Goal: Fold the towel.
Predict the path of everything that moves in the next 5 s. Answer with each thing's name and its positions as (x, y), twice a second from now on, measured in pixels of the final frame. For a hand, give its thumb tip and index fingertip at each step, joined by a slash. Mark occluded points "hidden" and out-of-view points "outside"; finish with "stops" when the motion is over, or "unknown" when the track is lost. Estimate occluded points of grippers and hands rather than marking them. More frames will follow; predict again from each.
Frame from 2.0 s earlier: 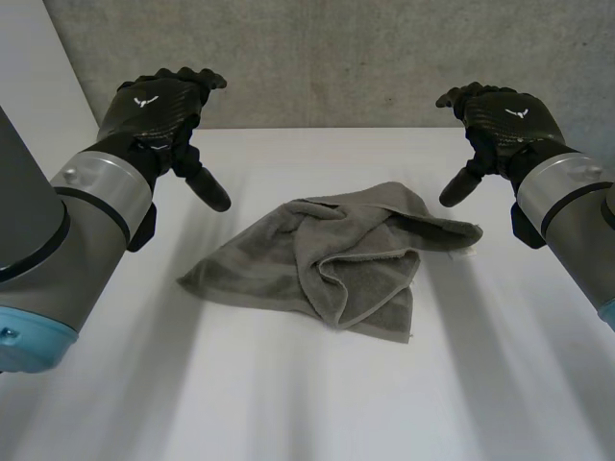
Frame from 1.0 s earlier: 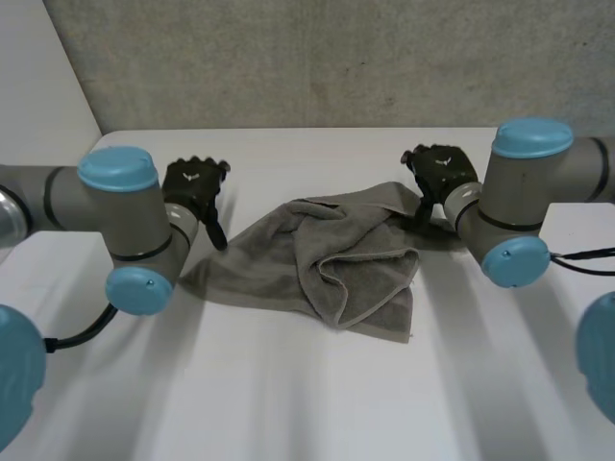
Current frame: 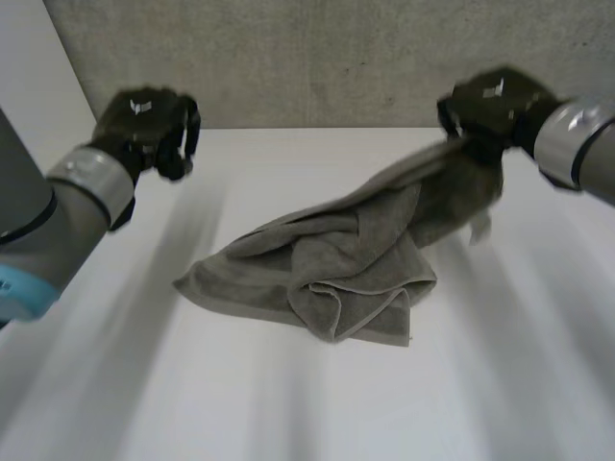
gray towel: (352, 246) (381, 243) (411, 240) (377, 240) (343, 240) (309, 240) (309, 240) (308, 241) (314, 247) (327, 262) (339, 259)
left robot hand: (184, 170)/(189, 154) (215, 209)/(224, 183) (246, 248)/(259, 213) (219, 264)/(235, 223) (192, 281)/(210, 232) (165, 298)/(185, 242) (154, 303)/(172, 260) (151, 295)/(161, 275) (140, 284)/(146, 271) (140, 268)/(150, 255) (167, 220)/(178, 192)
right robot hand: (465, 148)/(450, 133) (490, 145)/(472, 126) (514, 142)/(494, 119) (499, 192)/(476, 168) (483, 243)/(459, 217) (468, 293)/(441, 266) (473, 287)/(451, 262) (480, 288)/(462, 268) (486, 284)/(467, 269) (492, 253)/(469, 238) (485, 228)/(461, 207)

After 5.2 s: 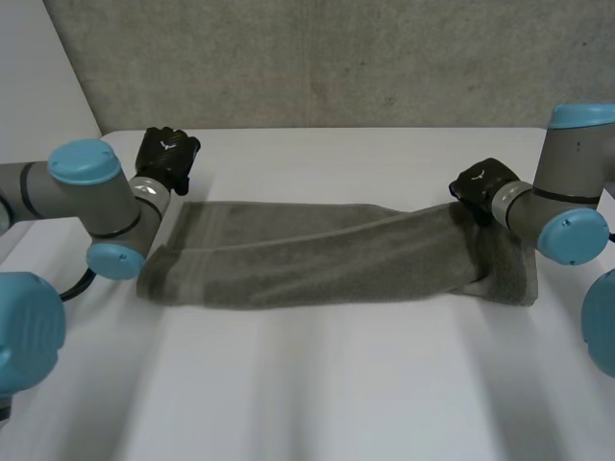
gray towel: (344, 254) (344, 254) (339, 255) (336, 255) (336, 255) (341, 241) (344, 230) (344, 238) (344, 238) (369, 241) (394, 244)
left robot hand: (184, 191)/(196, 154) (193, 231)/(209, 184) (182, 269)/(198, 226) (176, 278)/(191, 246) (173, 274)/(186, 253) (180, 230)/(192, 207) (191, 196)/(201, 163) (212, 200)/(226, 124) (180, 256)/(196, 178) (180, 267)/(195, 190) (180, 278)/(193, 203)
right robot hand: (479, 220)/(455, 195) (480, 224)/(460, 197) (476, 235)/(456, 207) (475, 242)/(454, 215) (478, 244)/(456, 217) (477, 215)/(460, 187) (477, 193)/(463, 158) (485, 195)/(467, 129) (505, 282)/(478, 208) (547, 268)/(526, 209) (588, 253)/(575, 210)

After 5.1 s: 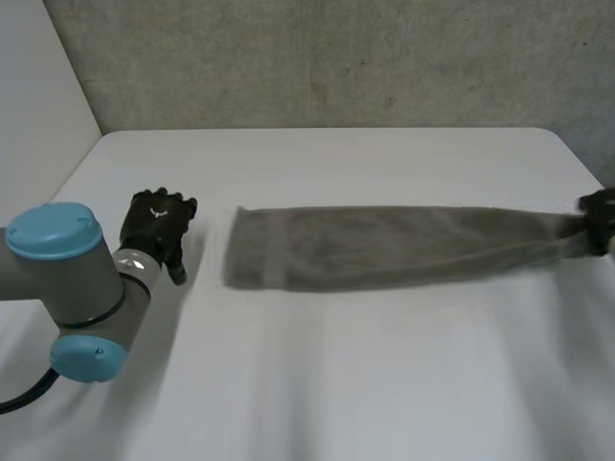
gray towel: (399, 245) (357, 241) (357, 246) (357, 250) (357, 253) (356, 250) (355, 247) (351, 244) (349, 243) (351, 246) (353, 250)
left robot hand: (180, 280)/(193, 206) (179, 235)/(184, 143) (214, 259)/(227, 182) (250, 283)/(270, 221) (278, 298)/(303, 246) (272, 277)/(295, 219) (266, 262)/(288, 199) (259, 267)/(282, 193) (256, 270)/(280, 191) (268, 264)/(292, 206) (281, 258)/(304, 221)
right robot hand: (596, 250)/(584, 210) (300, 242)/(277, 206) (349, 260)/(327, 220) (399, 277)/(377, 235) (439, 290)/(418, 246) (442, 288)/(422, 240) (445, 285)/(424, 236) (410, 301)/(392, 272) (383, 312)/(368, 300) (388, 308)/(373, 296) (392, 304)/(378, 292)

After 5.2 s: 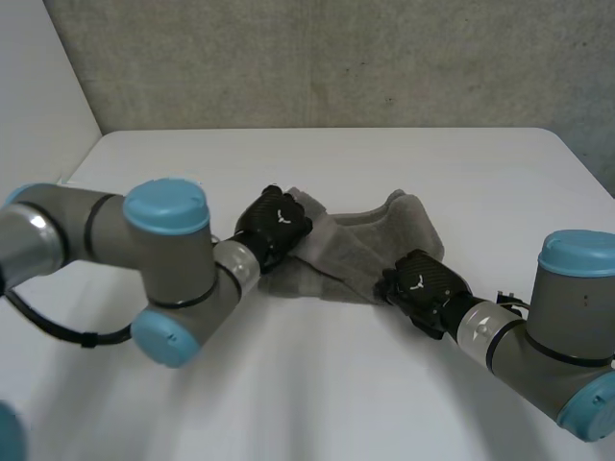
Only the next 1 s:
left robot hand: (285, 255)/(308, 227) (277, 269)/(301, 233) (269, 283)/(294, 239)
right robot hand: (394, 303)/(380, 290) (416, 296)/(398, 264) (437, 290)/(416, 237)

